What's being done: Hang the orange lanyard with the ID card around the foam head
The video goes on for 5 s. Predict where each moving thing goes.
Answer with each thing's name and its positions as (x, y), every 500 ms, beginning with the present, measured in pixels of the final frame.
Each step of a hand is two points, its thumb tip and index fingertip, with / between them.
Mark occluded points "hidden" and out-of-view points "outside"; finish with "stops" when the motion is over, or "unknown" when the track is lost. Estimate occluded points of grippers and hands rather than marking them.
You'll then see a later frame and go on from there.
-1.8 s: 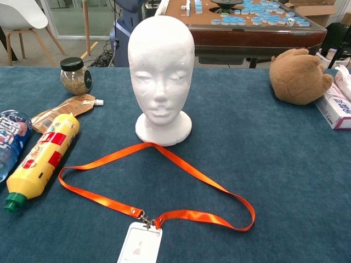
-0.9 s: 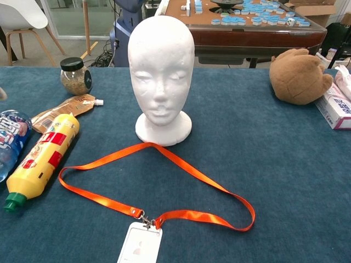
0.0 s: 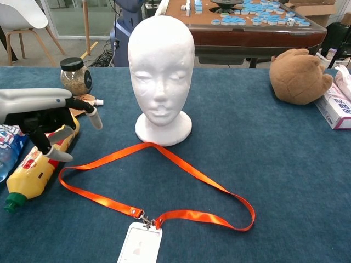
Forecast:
left robot hand: (72, 159)/(100, 128) (88, 168)/(105, 146) (93, 170)/(105, 151) (99, 172)/(107, 156) (104, 173)/(109, 160) (108, 167)/(108, 161) (107, 165)/(106, 161) (103, 165)/(102, 161) (100, 170)/(98, 166) (97, 172)/(96, 167) (95, 172)/(94, 168)
right robot hand: outside outside outside outside outside outside outside outside (285, 172)/(252, 179) (262, 195)/(234, 204) (273, 196)/(246, 205)

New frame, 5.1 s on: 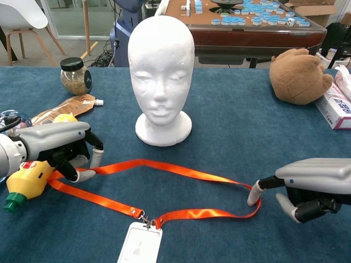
orange lanyard with ID card: (150, 210) (152, 209) (152, 209) (152, 208) (151, 208) (151, 208) (150, 208) (150, 208) (152, 197) (166, 156) (168, 142)
left robot hand: (94, 173)/(93, 168) (100, 174)/(98, 169) (100, 170)/(99, 165) (98, 169)/(97, 164) (97, 168)/(95, 164) (95, 169)/(94, 165) (93, 169)/(91, 165) (91, 169)/(89, 165) (93, 141)/(91, 137) (114, 59)/(111, 53) (114, 31)/(109, 26)
right robot hand: (278, 195)/(251, 204) (284, 205)/(261, 173) (264, 193)/(248, 164) (246, 184)/(237, 165) (232, 180)/(228, 167) (226, 181)/(225, 168) (224, 177)/(225, 169) (223, 174)/(227, 170) (230, 147)/(237, 144) (256, 72)/(265, 67) (241, 37)/(251, 33)

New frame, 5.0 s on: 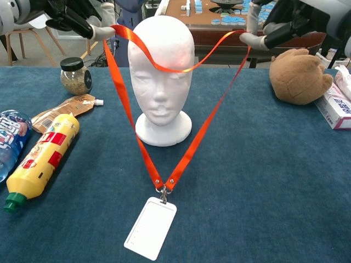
orange lanyard with ID card: (168, 142) (169, 113) (170, 97) (171, 98) (173, 108) (175, 117) (174, 121) (176, 137) (176, 140) stops
left robot hand: (114, 31)/(109, 26) (106, 19)/(101, 14) (107, 17)/(102, 12) (108, 27)/(103, 22) (107, 41)/(104, 19) (108, 43)/(100, 9) (106, 28)/(90, 4) (97, 28)/(81, 2) (57, 61)/(55, 16) (9, 86)/(12, 34) outside
right robot hand: (241, 37)/(251, 33) (238, 13)/(246, 9) (234, 4)/(241, 0) (233, 7)/(242, 3) (229, 24)/(242, 2) (224, 37)/(239, 0) (219, 27)/(233, 0) (223, 30)/(233, 0) (255, 46)/(252, 2) (291, 83)/(265, 72) (272, 123)/(246, 127)

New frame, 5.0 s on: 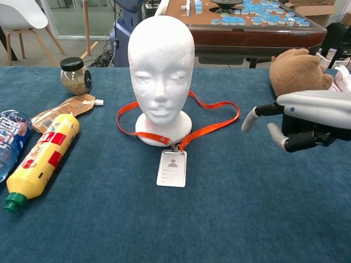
orange lanyard with ID card: (176, 140) (176, 140) (176, 140) (176, 140) (176, 140) (176, 151) (175, 157) (175, 157) (175, 157) (173, 160) (173, 161)
right robot hand: (269, 125)/(244, 130) (232, 142)/(212, 148) (203, 158)/(188, 166) (194, 170)/(178, 179) (192, 170)/(177, 178) (189, 188)/(174, 197) (194, 176)/(177, 184) (196, 151)/(182, 159) (194, 157)/(182, 165) (189, 159)/(176, 165) (235, 142)/(222, 136)

